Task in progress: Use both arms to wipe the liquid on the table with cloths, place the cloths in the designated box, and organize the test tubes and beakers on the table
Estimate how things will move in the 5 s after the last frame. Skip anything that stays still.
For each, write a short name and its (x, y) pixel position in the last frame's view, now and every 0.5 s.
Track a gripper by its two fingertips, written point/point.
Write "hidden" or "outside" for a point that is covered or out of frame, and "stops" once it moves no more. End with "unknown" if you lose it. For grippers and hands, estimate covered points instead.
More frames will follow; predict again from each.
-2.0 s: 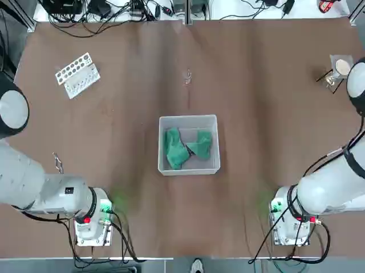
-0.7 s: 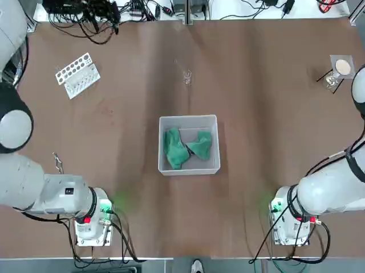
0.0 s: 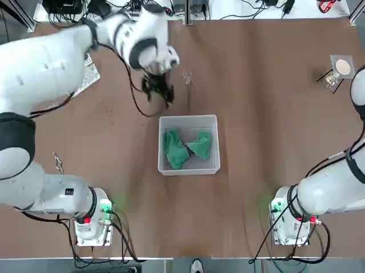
green cloth: (175, 148) (175, 148) (175, 148) (175, 148) (176, 150) (176, 143) (170, 113) (148, 80) (140, 90) (141, 102) (135, 110)
left gripper: (149, 101)/(168, 107) (164, 129)/(181, 134) (167, 138)/(183, 144) (168, 143)/(183, 148) (173, 146)/(179, 148) (175, 133)/(178, 134) (167, 96)/(171, 96) (145, 64)/(149, 64) (136, 72)/(140, 72) (132, 93)/(135, 93) (125, 111)/(128, 111)
right gripper: outside (265, 14)/(284, 14) (259, 27)/(277, 27) (252, 44)/(269, 43) (251, 47)/(268, 47) (249, 48)/(266, 47) (237, 53)/(255, 52) (212, 75)/(232, 75) (189, 121)/(209, 121) (189, 149)/(206, 149) (192, 151)/(203, 151)

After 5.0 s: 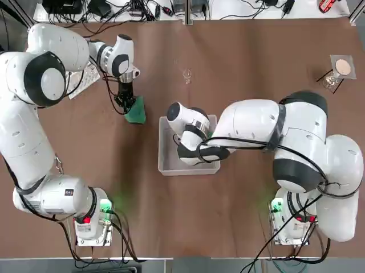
green cloth: (135, 110) (121, 122) (102, 136) (88, 139) (98, 122) (123, 102) (114, 103) (104, 110) (96, 119) (108, 110) (127, 96)
green and dark gray cloth: hidden hidden (204, 113) (242, 72) (271, 85) (278, 108) (277, 117) (262, 117) (268, 108) (275, 104) (277, 102)
left gripper: (125, 111)/(128, 111) (111, 121)/(115, 121) (91, 131)/(94, 131) (80, 127)/(84, 127) (103, 110)/(107, 110) (129, 91)/(132, 91) (115, 94)/(118, 94) (98, 104)/(101, 104) (88, 118)/(92, 118) (107, 105)/(110, 105) (130, 85)/(133, 85)
right gripper: (192, 151)/(203, 151) (196, 148)/(200, 148) (201, 115)/(206, 115) (238, 75)/(244, 76) (267, 86)/(273, 88) (274, 110)/(280, 112) (273, 118)/(280, 121) (259, 117)/(264, 120) (264, 111)/(270, 114) (271, 108)/(277, 111) (272, 108)/(278, 110)

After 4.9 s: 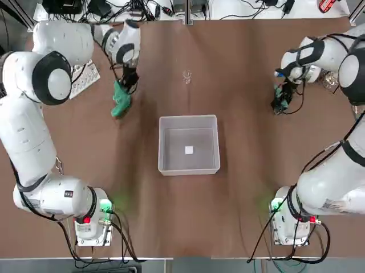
green cloth: (121, 99) (150, 83) (163, 105) (168, 128) (173, 145) (175, 150) stops
green and dark gray cloth: (280, 102) (264, 105) (284, 105) (281, 109) (270, 114) (279, 111) (289, 99) (256, 90) (216, 104) (193, 133) (196, 140)
left gripper: (127, 89)/(129, 89) (142, 72)/(145, 72) (156, 91)/(160, 91) (164, 113)/(168, 113) (165, 124)/(171, 125) (154, 101)/(168, 101) (141, 70)/(160, 69) (148, 62)/(165, 56) (162, 62)/(175, 53) (168, 65)/(179, 56) (170, 66)/(180, 60)
right gripper: (275, 107)/(281, 110) (259, 110)/(265, 113) (279, 109)/(285, 112) (277, 113)/(283, 115) (266, 116)/(272, 119) (275, 114)/(281, 117) (284, 103)/(289, 106) (251, 92)/(257, 95) (211, 105)/(217, 107) (188, 128)/(196, 130) (189, 115)/(203, 118)

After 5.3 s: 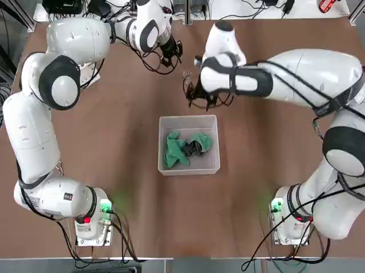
clear glass test tube: (182, 70) (182, 70) (182, 70) (182, 70) (183, 65) (175, 53) (154, 42) (116, 32) (84, 40) (69, 50) (59, 57)
left gripper: (171, 67)/(181, 61) (172, 67)/(181, 61) (174, 67)/(181, 62) (175, 65)/(179, 62) (176, 59)/(179, 57) (168, 48)/(171, 45) (148, 37)/(151, 34) (111, 27)/(113, 25) (79, 35)/(82, 33) (63, 44)/(67, 42) (54, 50)/(57, 49)
right gripper: (189, 106)/(207, 110) (213, 72)/(227, 72) (223, 56)/(228, 57) (226, 53)/(226, 59) (220, 55)/(222, 68) (206, 65)/(209, 80) (195, 72)/(198, 88) (190, 71)/(193, 87) (186, 72)/(187, 87) (184, 74)/(184, 85) (184, 74)/(184, 83)

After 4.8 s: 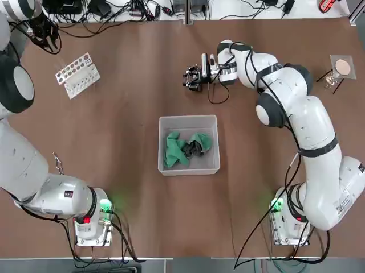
clear glass test tube: (59, 57) (59, 59) (62, 64) (63, 69) (64, 72) stops
small glass beaker: (188, 77) (193, 71) (212, 55) (235, 45) (260, 39) (286, 36) (320, 44) (340, 54) (346, 61) (349, 66) (347, 66)
left gripper: (54, 49)/(58, 48) (54, 52)/(58, 50) (57, 54)/(60, 52) (55, 53)/(64, 47) (53, 49)/(67, 39) (53, 43)/(71, 30) (60, 23)/(79, 13) (61, 22)/(81, 12) (62, 19)/(81, 11) stops
right gripper: (183, 75)/(183, 84) (189, 69)/(189, 78) (208, 53)/(208, 62) (231, 43)/(232, 52) (256, 38)/(257, 47) (282, 36)/(284, 44) (316, 43)/(318, 51) (336, 51)/(338, 60) (343, 57)/(344, 66) (346, 62)/(346, 71) (344, 62)/(344, 72)

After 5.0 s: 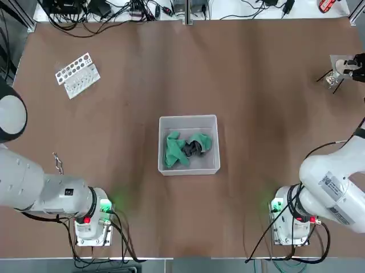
right gripper: (344, 62)/(344, 72) (341, 61)/(340, 70) (341, 60)/(340, 70) (343, 56)/(341, 73) (358, 62)/(356, 79) (358, 44)/(357, 61) (328, 22)/(332, 36) (293, 7)/(298, 19) (267, 0)/(277, 7) outside outside

